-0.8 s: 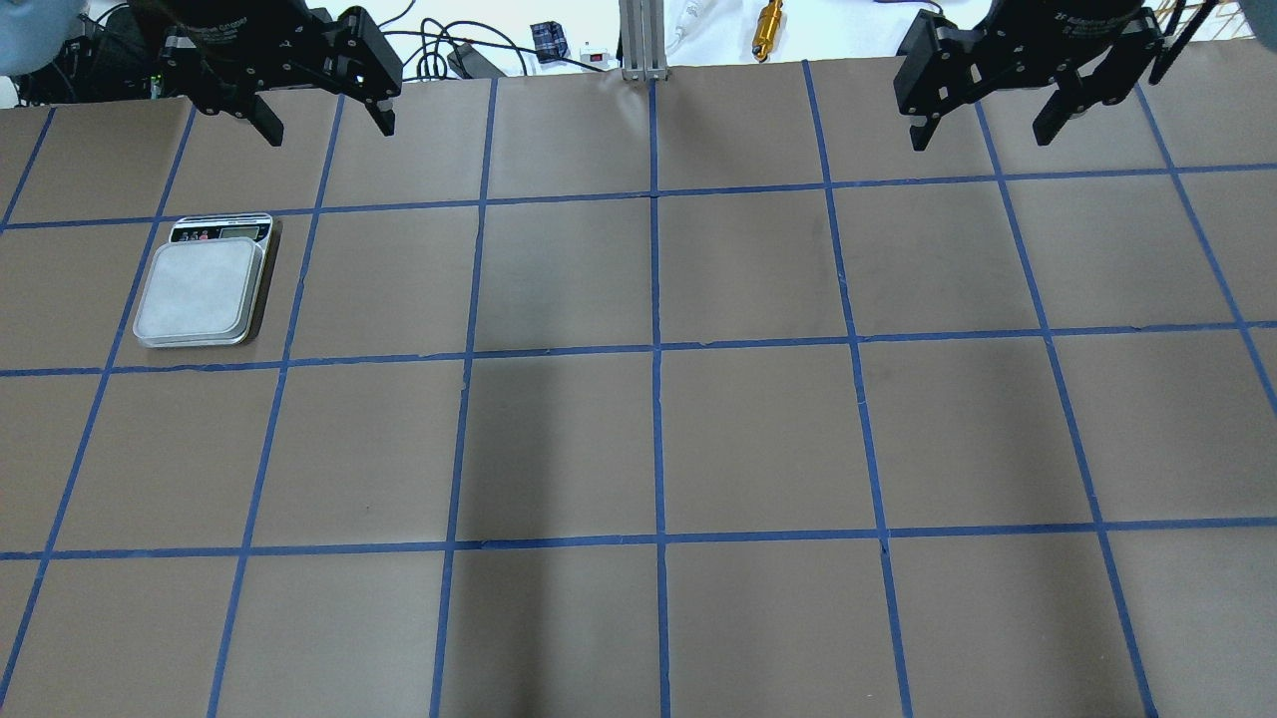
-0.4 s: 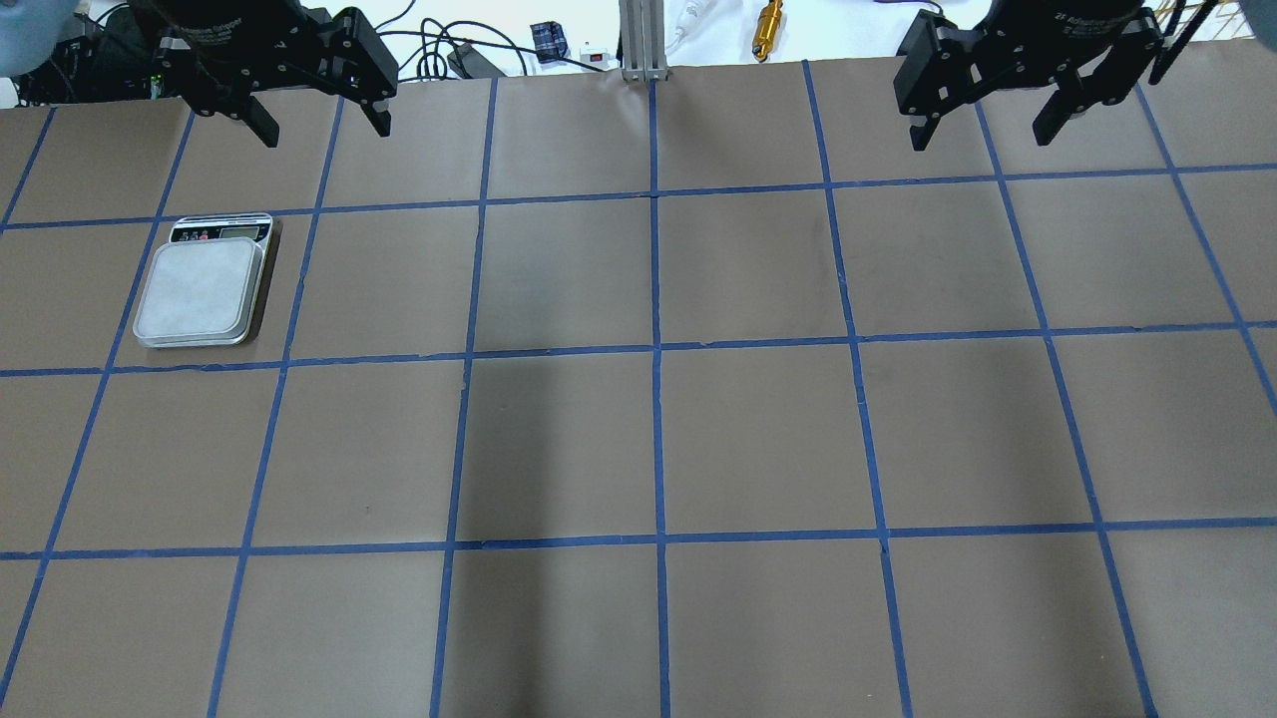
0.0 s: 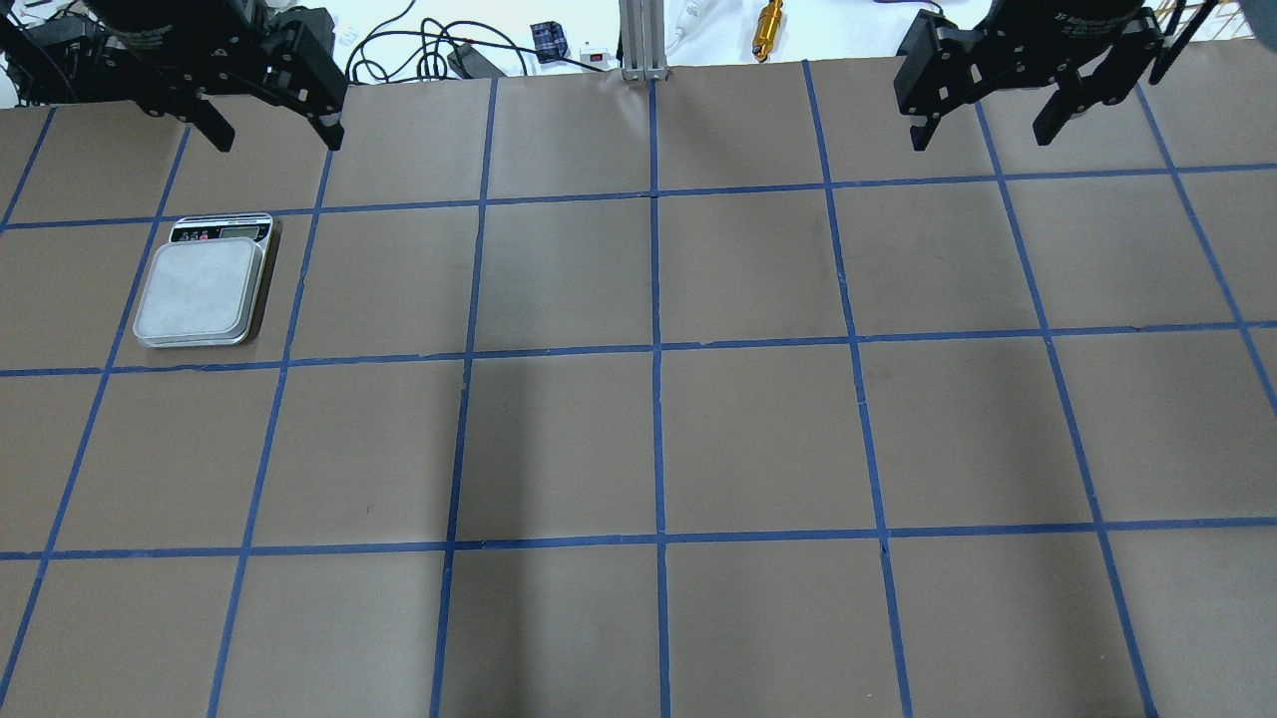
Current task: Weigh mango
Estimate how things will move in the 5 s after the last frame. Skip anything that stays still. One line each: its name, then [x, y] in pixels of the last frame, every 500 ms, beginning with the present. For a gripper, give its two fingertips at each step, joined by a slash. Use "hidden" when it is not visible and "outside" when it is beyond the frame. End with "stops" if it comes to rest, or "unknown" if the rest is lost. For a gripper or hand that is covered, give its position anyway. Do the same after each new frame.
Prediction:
robot's left gripper: [241, 147]/[337, 146] [66, 175]/[139, 200] outside outside outside outside outside outside outside outside outside

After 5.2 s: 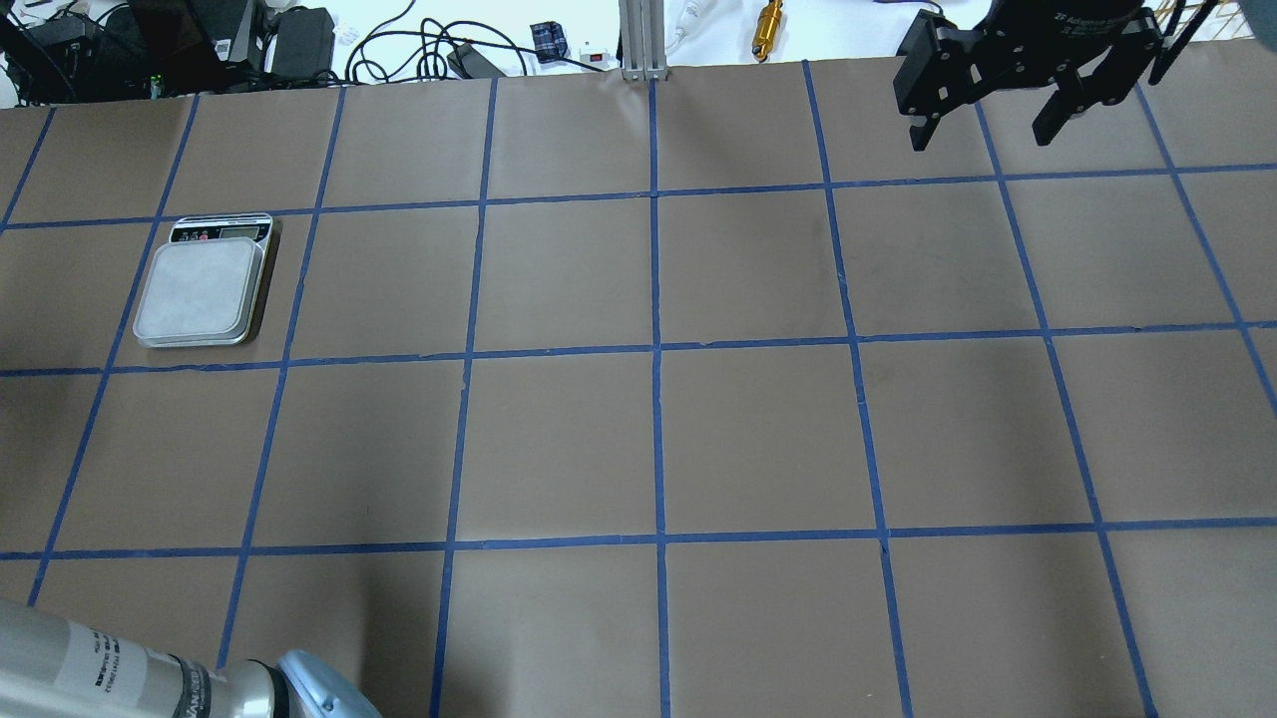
red-yellow mango: hidden [20, 262] [132, 230] [152, 243] [171, 256] [182, 263] stops
robot's left gripper: outside [41, 235]/[26, 281] [151, 225]/[145, 266] [192, 252]/[185, 291] [199, 257]/[193, 295] [205, 259]/[199, 299] [180, 229]/[174, 284] [93, 198]/[96, 259] [21, 234]/[40, 295] [78, 269]/[139, 313] [233, 286]/[327, 303]

